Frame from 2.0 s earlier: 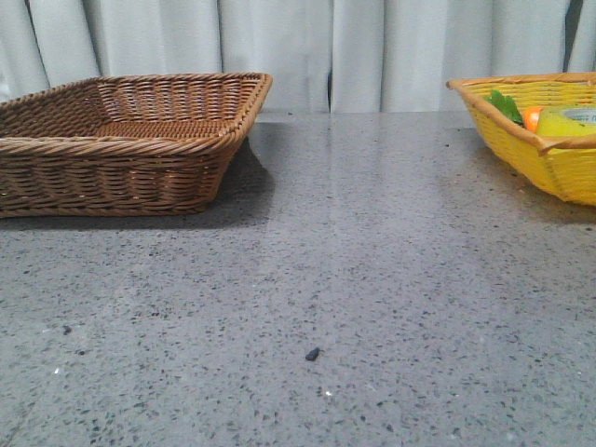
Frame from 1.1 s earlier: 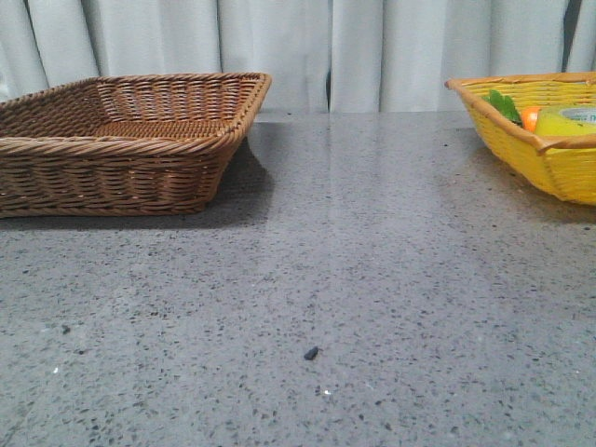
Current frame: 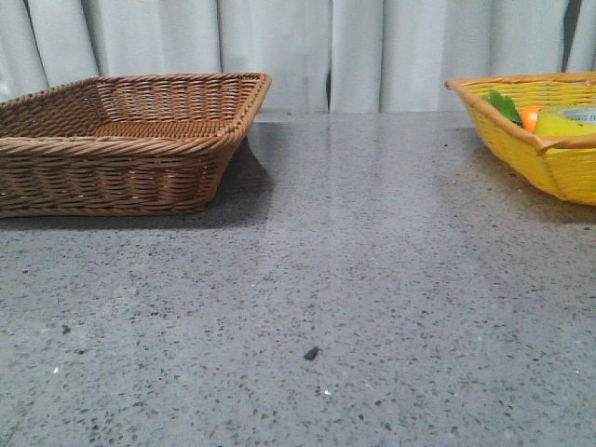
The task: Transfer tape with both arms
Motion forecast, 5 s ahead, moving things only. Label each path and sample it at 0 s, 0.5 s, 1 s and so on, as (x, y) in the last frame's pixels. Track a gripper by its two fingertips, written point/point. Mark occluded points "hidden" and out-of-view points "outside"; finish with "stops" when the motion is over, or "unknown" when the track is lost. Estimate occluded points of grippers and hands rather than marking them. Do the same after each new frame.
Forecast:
yellow tape roll: (594, 140) (594, 140) (594, 140) (594, 140) (594, 140) (594, 140) (594, 140) (592, 76) (404, 40) (368, 86) (369, 153)
right gripper: outside outside outside outside outside outside (531, 118)/(594, 119) (548, 52)/(579, 56) outside outside outside

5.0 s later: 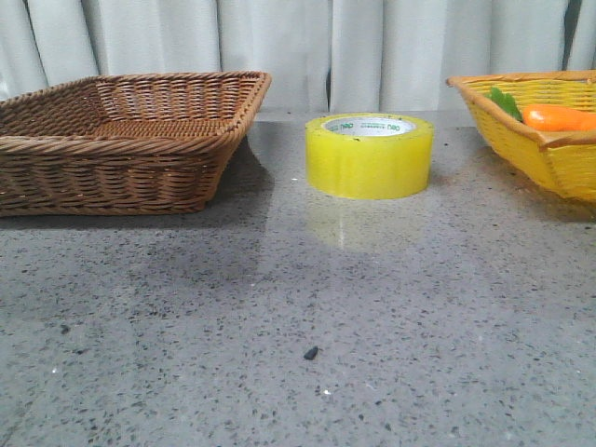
yellow tape roll: (369, 156) (369, 156) (369, 156) (371, 145) hidden (128, 88) (130, 101) (131, 117) (132, 129) stops
left gripper: outside (374, 94)/(440, 75) (374, 135)/(440, 122) (405, 140)/(432, 134) outside (151, 47)/(180, 49) outside outside outside outside outside

